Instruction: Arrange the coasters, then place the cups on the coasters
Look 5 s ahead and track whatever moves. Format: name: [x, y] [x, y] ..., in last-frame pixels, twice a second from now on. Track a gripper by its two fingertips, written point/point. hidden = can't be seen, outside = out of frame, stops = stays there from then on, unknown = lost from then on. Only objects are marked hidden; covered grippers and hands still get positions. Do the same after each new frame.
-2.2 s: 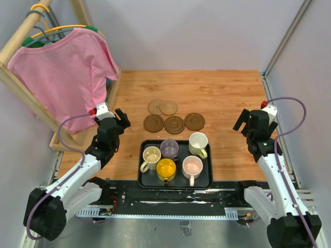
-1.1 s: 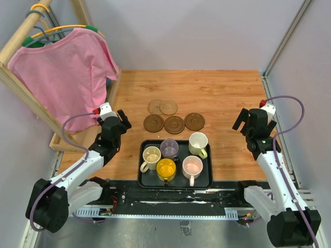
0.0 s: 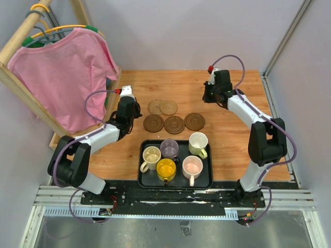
light woven coaster: [157, 107] [157, 107] [157, 107] [157, 107] [158, 106] [163, 104] stops
light woven coaster: [169, 107] [169, 107] [169, 107] [169, 107] [175, 105] [183, 103] stops
dark brown coaster: [154, 123] [154, 123] [154, 123] [154, 123] [154, 123] [154, 123] [154, 123] [154, 123] [154, 123] [154, 123] [149, 118]
dark brown coaster: [194, 121] [194, 121] [194, 121] [194, 121] [194, 121] [194, 121] [194, 121] [194, 121] [194, 121] [194, 121] [202, 118]
robot's left gripper: [137, 107]/[137, 107] [143, 115]/[143, 115] [152, 100]/[152, 100] [153, 103]/[153, 103] [153, 104]/[153, 104] [160, 100]/[160, 100] [160, 100]/[160, 100] [155, 93]/[155, 93] [153, 116]/[153, 116] [156, 123]/[156, 123] [150, 119]/[150, 119]
robot's right gripper: [202, 99]/[203, 99] [182, 101]/[183, 101] [175, 99]/[176, 99] [166, 110]/[167, 110] [174, 108]/[174, 108] [183, 105]/[183, 105] [184, 105]/[185, 104] [189, 102]/[190, 102] [194, 118]/[194, 117] [192, 120]/[193, 120] [202, 122]/[202, 122]

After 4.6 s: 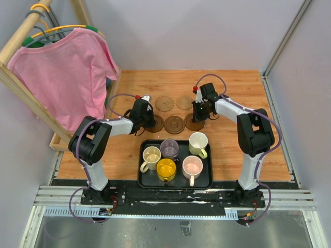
dark brown coaster: [154, 123] [147, 116] [142, 107] [142, 101] [144, 100] [145, 101] [146, 101] stops
dark brown coaster: [194, 121] [204, 117] [211, 109] [210, 102] [208, 101] [206, 101] stops
robot's left gripper: [155, 123]/[155, 123] [146, 117]/[146, 117] [142, 102]/[142, 102] [143, 98]/[143, 98] [147, 99]/[147, 99] [147, 101]/[147, 101] [147, 103]/[147, 103] [144, 103]/[144, 103] [142, 103]/[142, 103] [145, 93]/[145, 93] [141, 100]/[141, 100]
robot's right gripper: [193, 122]/[193, 121] [207, 120]/[207, 120] [213, 106]/[213, 106] [209, 100]/[210, 100] [205, 99]/[205, 100] [203, 100]/[204, 100] [202, 101]/[202, 101] [203, 102]/[203, 102] [201, 101]/[202, 101] [189, 107]/[190, 107] [177, 122]/[177, 122]

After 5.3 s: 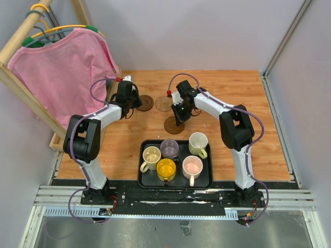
dark brown coaster: [174, 125] [179, 125] [193, 124] [211, 119] [228, 113] [233, 105] [231, 100] [229, 100] [227, 101] [224, 102] [224, 102]
robot's right gripper: [177, 126]/[177, 126] [182, 124]/[182, 124] [198, 121]/[198, 121] [220, 120]/[221, 120] [231, 107]/[232, 107] [230, 99]/[230, 99] [224, 96]/[224, 96] [219, 100]/[220, 100] [222, 103]/[223, 103] [226, 107]/[227, 107] [227, 105]/[228, 105]

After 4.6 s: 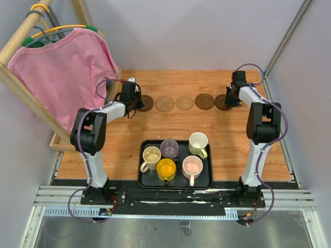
robot's left gripper: [143, 104]/[143, 104] [143, 105]/[143, 105] [142, 105]/[143, 105] [142, 105]/[142, 105] [142, 105]/[142, 105] [142, 105]/[142, 105] [142, 105]/[142, 105] [143, 96]/[143, 96] [134, 89]/[134, 89] [119, 80]/[119, 80] [117, 79]/[117, 79]
robot's right gripper: [227, 107]/[227, 107] [226, 102]/[227, 102] [223, 99]/[223, 100] [224, 101]/[224, 101] [227, 102]/[227, 102] [227, 102]/[228, 102] [228, 102]/[229, 103] [228, 98]/[230, 98] [235, 87]/[237, 88] [248, 81]/[252, 83] [245, 81]/[254, 81]

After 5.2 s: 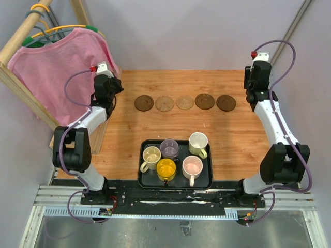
robot's left gripper: [119, 80]/[120, 80] [119, 86]/[121, 85] [127, 94]/[139, 94] [133, 102]/[146, 102] [136, 111]/[149, 112] [135, 113]/[148, 114] [135, 115]/[148, 115] [135, 115]/[148, 115] [136, 117]/[149, 117] stops
robot's right gripper: [251, 80]/[261, 81] [244, 84]/[266, 86] [232, 101]/[253, 102] [217, 115]/[236, 113] [206, 135]/[222, 130] [202, 148]/[214, 143] [200, 153]/[210, 149] [200, 152]/[210, 149] [201, 155]/[209, 152] [200, 155]/[206, 153] [201, 154]/[203, 153]

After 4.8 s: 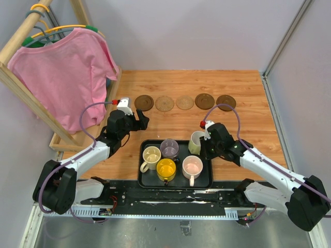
pale green mug: [199, 143] [201, 135] [204, 126] [222, 103] [232, 92] [230, 94] stops
robot's left gripper: [136, 118]/[149, 118] [136, 118]/[148, 118] [135, 118]/[148, 118] [136, 116]/[149, 116] [137, 110]/[150, 110] stops
robot's right gripper: [201, 154]/[203, 153] [202, 154]/[205, 153] [207, 134]/[210, 133] [230, 105]/[233, 105] [232, 99]/[235, 99] [229, 101]/[232, 101] [228, 101]/[231, 101] [228, 101]/[230, 101] [224, 99]/[235, 100] [229, 99]/[231, 99] [229, 101]/[232, 101]

